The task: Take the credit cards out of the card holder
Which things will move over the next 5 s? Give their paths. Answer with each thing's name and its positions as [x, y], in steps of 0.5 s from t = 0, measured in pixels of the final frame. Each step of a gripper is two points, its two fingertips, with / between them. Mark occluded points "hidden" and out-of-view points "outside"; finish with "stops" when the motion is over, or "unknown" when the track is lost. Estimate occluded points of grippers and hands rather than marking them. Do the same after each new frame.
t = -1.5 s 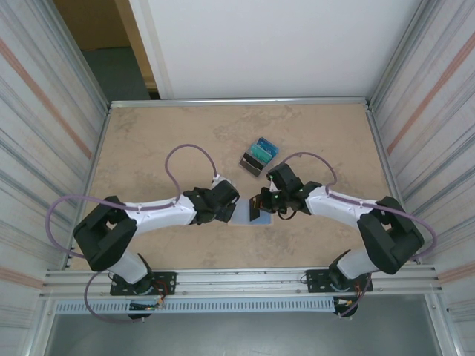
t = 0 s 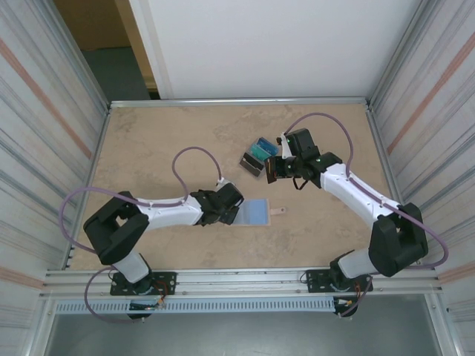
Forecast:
black credit card: [270, 171] [267, 162] [265, 155] [263, 154] [260, 155] [258, 156] [255, 156] [254, 158] stops
robot's left gripper: [207, 196]/[230, 207] [202, 195]/[226, 206] [200, 193]/[224, 203] [186, 193]/[213, 198] [172, 197]/[198, 196] [170, 201]/[196, 199] [170, 201]/[195, 199] [169, 200]/[195, 198] [169, 199]/[195, 197] [159, 192]/[185, 189] [144, 178]/[171, 174]
robot's right gripper: [272, 167]/[272, 167] [269, 158]/[270, 157] [267, 152]/[267, 152] [264, 150]/[265, 150] [261, 150]/[261, 150] [254, 150]/[255, 150] [254, 154]/[254, 154] [254, 156]/[256, 154] [255, 157]/[260, 154] [278, 162]/[303, 156] [326, 165]/[354, 171]

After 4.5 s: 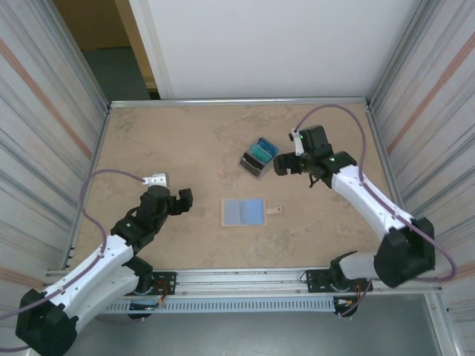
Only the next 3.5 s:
robot's left gripper: [158, 192]/[185, 189] [144, 178]/[171, 174] [126, 169]/[154, 166] [137, 169]/[163, 168] [146, 161]/[171, 163] stops
robot's right gripper: [279, 162]/[304, 156] [326, 165]/[355, 171] [324, 170]/[352, 174] [321, 170]/[348, 173] [325, 170]/[352, 173] [318, 170]/[343, 172] [316, 162]/[340, 164] [316, 163]/[340, 165]

